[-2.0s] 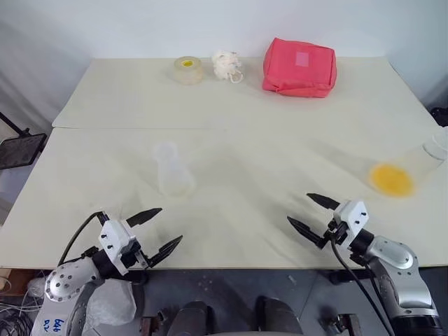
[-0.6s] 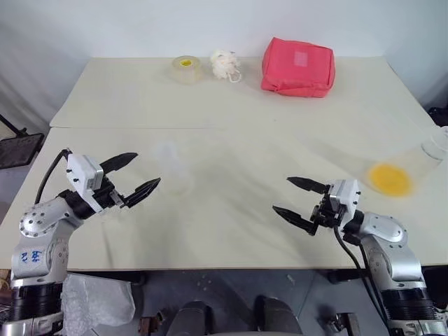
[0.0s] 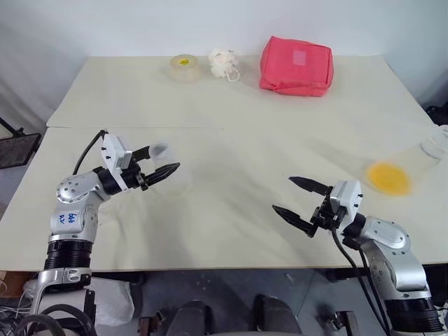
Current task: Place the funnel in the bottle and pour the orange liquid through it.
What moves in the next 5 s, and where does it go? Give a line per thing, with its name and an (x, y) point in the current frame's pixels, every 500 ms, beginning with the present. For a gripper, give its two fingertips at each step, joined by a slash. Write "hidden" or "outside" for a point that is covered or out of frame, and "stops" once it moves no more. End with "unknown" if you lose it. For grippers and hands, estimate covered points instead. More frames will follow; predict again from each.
translucent conical flask: (170, 170) (211, 166) (247, 162) stops
clear funnel: (114, 209) (114, 209) (114, 209) (114, 209) (114, 209) (114, 209) (114, 209) (114, 209) (114, 209) (99, 203) (118, 177)
left gripper: (167, 146)/(180, 164) (213, 145)/(223, 163) (255, 144)/(262, 163) (254, 137)/(262, 166) (208, 136)/(217, 164) (139, 169)/(161, 192) (80, 199)/(119, 209) (63, 207)/(105, 210) (71, 204)/(107, 207) (86, 205)/(95, 205) (106, 173)/(113, 174)
right gripper: (272, 205)/(288, 178) (284, 205)/(302, 179) (296, 205)/(316, 179) (294, 204)/(316, 177) (296, 212)/(314, 183) (285, 207)/(297, 176) (268, 207)/(272, 175) (265, 209)/(267, 177) (265, 213)/(268, 181) (266, 215)/(269, 183) (271, 208)/(275, 178)

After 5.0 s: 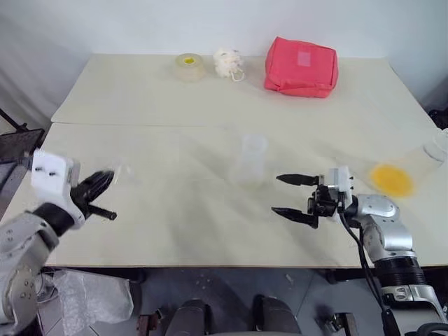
clear funnel: (119, 175) (173, 134) (217, 110) (240, 102) (240, 119) (240, 130) (244, 136) (253, 134) stops
left gripper: (108, 171)/(114, 172) (166, 129)/(170, 132) (212, 108)/(215, 111) (233, 105)/(235, 108) (233, 122)/(235, 125) (232, 131)/(234, 134) (236, 137)/(237, 141) (246, 131)/(249, 136) (247, 118)/(228, 122) (212, 135)/(209, 156) (195, 152)/(201, 184)
right gripper: (271, 208)/(276, 177) (278, 201)/(289, 168) (284, 193)/(302, 160) (285, 197)/(305, 165) (284, 194)/(304, 163) (283, 196)/(304, 165) (283, 197)/(305, 166) (285, 199)/(307, 169) (286, 198)/(308, 168) (311, 198)/(340, 173) (348, 195)/(385, 181)

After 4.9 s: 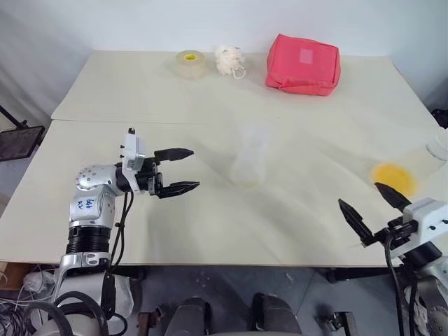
translucent conical flask: (249, 162) (249, 162) (249, 162) (249, 162) (243, 162) (242, 162) (241, 162) stops
clear funnel: (253, 134) (253, 134) (253, 134) (253, 134) (248, 135) (247, 135) (246, 135) stops
tall clear plastic bottle: (412, 165) (412, 165) (412, 164) (410, 162) (407, 158) (394, 142) (329, 107) (296, 87) (296, 71) (294, 73) (292, 70)
left gripper: (194, 152)/(200, 183) (198, 152)/(203, 185) (197, 150)/(203, 184) (195, 146)/(202, 179) (194, 145)/(202, 178) (193, 147)/(201, 180) (195, 140)/(202, 173) (197, 137)/(204, 169) stops
right gripper: (339, 199)/(374, 183) (384, 181)/(427, 174) (412, 160)/(447, 159) (414, 140)/(447, 140) (415, 131)/(447, 131) (397, 115)/(437, 114) (311, 94)/(347, 72) (258, 100)/(274, 69) (258, 100)/(265, 71) (256, 112)/(258, 81) (256, 111)/(255, 83)

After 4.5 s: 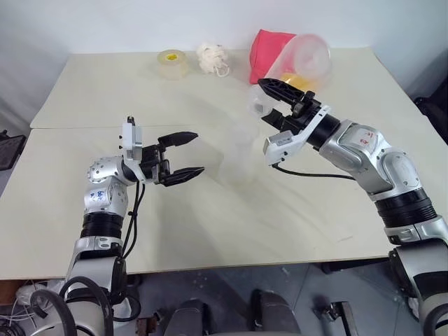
tall clear plastic bottle: (294, 73) (292, 70) (290, 67) (288, 65) (286, 61) (283, 60) (295, 76) (306, 93) (328, 113) (336, 128) (340, 137)
left gripper: (198, 134)/(204, 168) (198, 134)/(205, 168) (199, 134)/(205, 168) (198, 135)/(204, 168) (195, 135)/(201, 167) (195, 134)/(202, 167) (197, 135)/(204, 166) (199, 136)/(207, 165) (198, 133)/(207, 160) (197, 129)/(208, 153) (197, 127)/(209, 150)
right gripper: (256, 112)/(258, 81) (256, 111)/(255, 83) (256, 111)/(252, 85) (255, 112)/(249, 88) (253, 111)/(246, 91) (253, 111)/(245, 92) (267, 101)/(274, 78) (281, 92)/(303, 64) (319, 93)/(354, 76) (337, 99)/(375, 90) (345, 99)/(384, 94)

